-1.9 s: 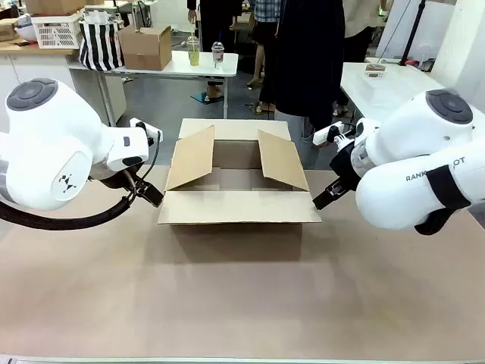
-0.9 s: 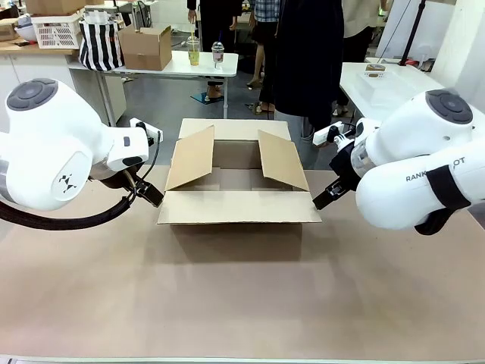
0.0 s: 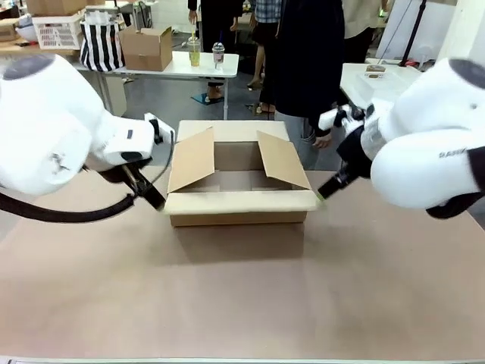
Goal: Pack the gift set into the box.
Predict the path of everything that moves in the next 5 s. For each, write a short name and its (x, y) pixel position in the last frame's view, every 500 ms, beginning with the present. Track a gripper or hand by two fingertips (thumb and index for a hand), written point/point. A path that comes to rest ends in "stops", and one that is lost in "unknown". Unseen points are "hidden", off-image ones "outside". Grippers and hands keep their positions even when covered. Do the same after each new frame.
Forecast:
hand on the right: (318, 140)/(313, 145) (316, 140)/(312, 145) (316, 140)/(312, 145) (348, 111)/(344, 118) outside outside outside outside outside outside outside
robot's left gripper: (162, 207)/(140, 185) (163, 160)/(138, 136) (198, 147)/(179, 136) (129, 95)/(122, 127) (114, 100)/(108, 134) (115, 100)/(108, 134) (166, 87)/(140, 119) (227, 108)/(190, 123) (227, 108)/(190, 123) (228, 112)/(191, 123) (221, 129)/(182, 129)
robot's right gripper: (345, 178)/(320, 195) (352, 144)/(323, 160) (326, 142)/(300, 138) (339, 128)/(338, 82) (350, 136)/(350, 89) stops

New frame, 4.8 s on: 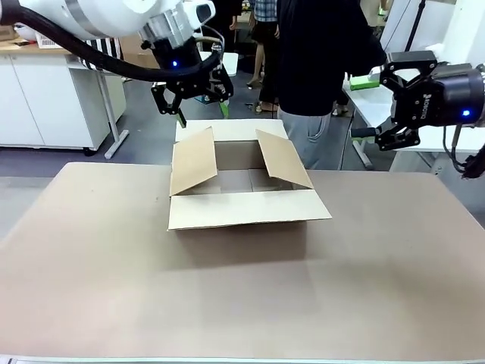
robot's left gripper: (226, 118)/(187, 126) (232, 145)/(196, 138) (220, 164)/(188, 154) (209, 159)/(176, 150) (191, 144)/(154, 136) (165, 142)/(125, 142) (148, 163)/(108, 173) (137, 169)/(100, 183) stops
robot's right gripper: (350, 135)/(350, 87) (350, 135)/(350, 88) (350, 135)/(350, 88) (350, 135)/(350, 88) (350, 135)/(350, 88) (350, 135)/(350, 88) (350, 135)/(350, 88) (350, 135)/(350, 88) (349, 135)/(348, 88) (286, 135)/(262, 106) (278, 162)/(245, 160)

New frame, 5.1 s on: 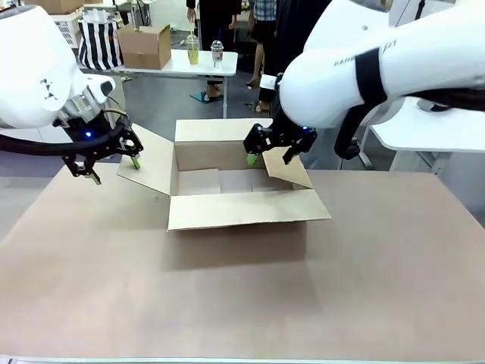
robot's right gripper: (283, 163)/(250, 162) (298, 162)/(263, 163) (298, 162)/(263, 163) (302, 162)/(267, 165) (291, 158)/(258, 159) (281, 155)/(250, 161) (294, 148)/(263, 159) (315, 126)/(283, 141) (315, 128)/(284, 143) (353, 128)/(317, 134) (352, 131)/(315, 137)

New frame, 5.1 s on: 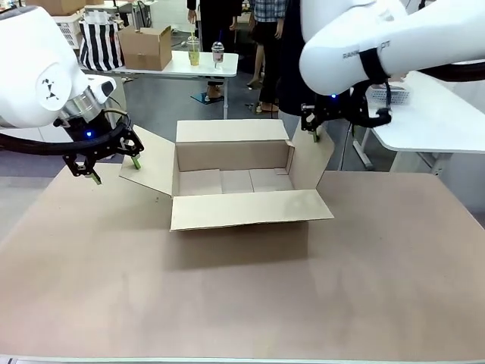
white plastic basket with gift set: (386, 92) (386, 92) (386, 92) (386, 92) (386, 92) hidden hidden (324, 99) (286, 93) (249, 93) (242, 142)
hand on the left: outside outside outside outside outside outside outside (298, 93)/(298, 105) (249, 83)/(248, 96) (204, 76)/(199, 87) (191, 127)/(184, 137)
hand on the right: outside outside outside outside (394, 94)/(391, 105) outside outside outside (301, 82)/(309, 86) (292, 83)/(300, 89) (282, 123)/(297, 132)
robot's right gripper: (353, 135)/(317, 140) (359, 162)/(325, 157) (357, 158)/(322, 154) stops

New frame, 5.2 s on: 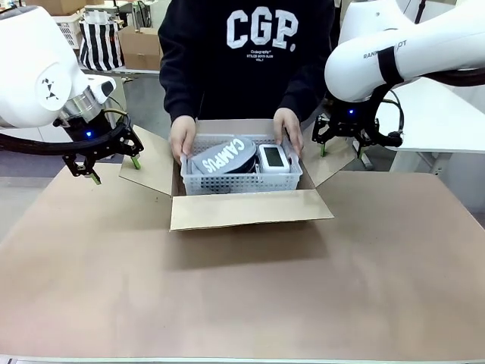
white plastic basket with gift set: (242, 166) (240, 178) stops
hand on the left: (187, 153)/(180, 162) (189, 173)/(182, 180) outside outside outside outside outside outside outside (166, 153)/(163, 165) (173, 143)/(170, 160)
hand on the right: (279, 143)/(298, 154) (273, 159)/(292, 169) outside outside outside outside outside outside (301, 158)/(304, 167) (295, 151)/(301, 161) (289, 136)/(299, 154)
robot's left gripper: (137, 168)/(100, 181) (137, 168)/(100, 181) (137, 168)/(100, 181) (137, 168)/(100, 181) (137, 168)/(100, 181) (137, 168)/(100, 181) (137, 168)/(100, 181) (147, 159)/(109, 173) (96, 109)/(70, 143) outside/(21, 134) outside/(18, 134)
robot's right gripper: (357, 158)/(323, 155) (357, 158)/(323, 155) (357, 158)/(323, 155) (357, 158)/(323, 155) (357, 158)/(323, 155) (357, 158)/(323, 155) (357, 158)/(323, 155) (351, 145)/(316, 140) (379, 107)/(350, 75) (423, 124)/(421, 75) (424, 112)/(422, 60)

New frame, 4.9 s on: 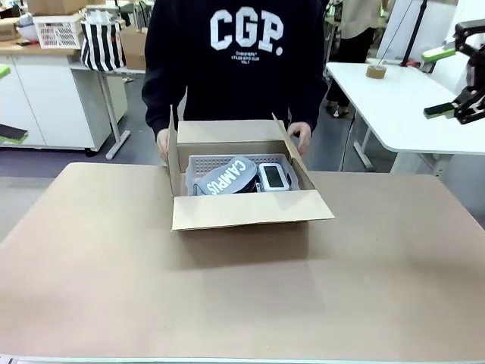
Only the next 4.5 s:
brown cardboard box: (241, 180) (241, 180) (242, 180) (242, 178) (242, 184) (242, 184) (242, 184) (242, 185) (243, 188) (245, 195)
hand on the left: (171, 142)/(168, 160) (179, 146)/(175, 159) (187, 150)/(181, 157) (189, 152)/(183, 156) (194, 148)/(184, 157) (183, 169)/(158, 195) (190, 167)/(196, 186) (219, 165)/(211, 184) (224, 164)/(207, 188) (231, 147)/(222, 164)
hand on the right: (289, 134)/(299, 154) (289, 142)/(297, 156) (289, 150)/(295, 157) (289, 154)/(293, 158) (283, 149)/(302, 155) (258, 149)/(265, 161) (257, 148)/(265, 160) (252, 150)/(263, 160) (251, 151)/(263, 160) (257, 144)/(264, 155)

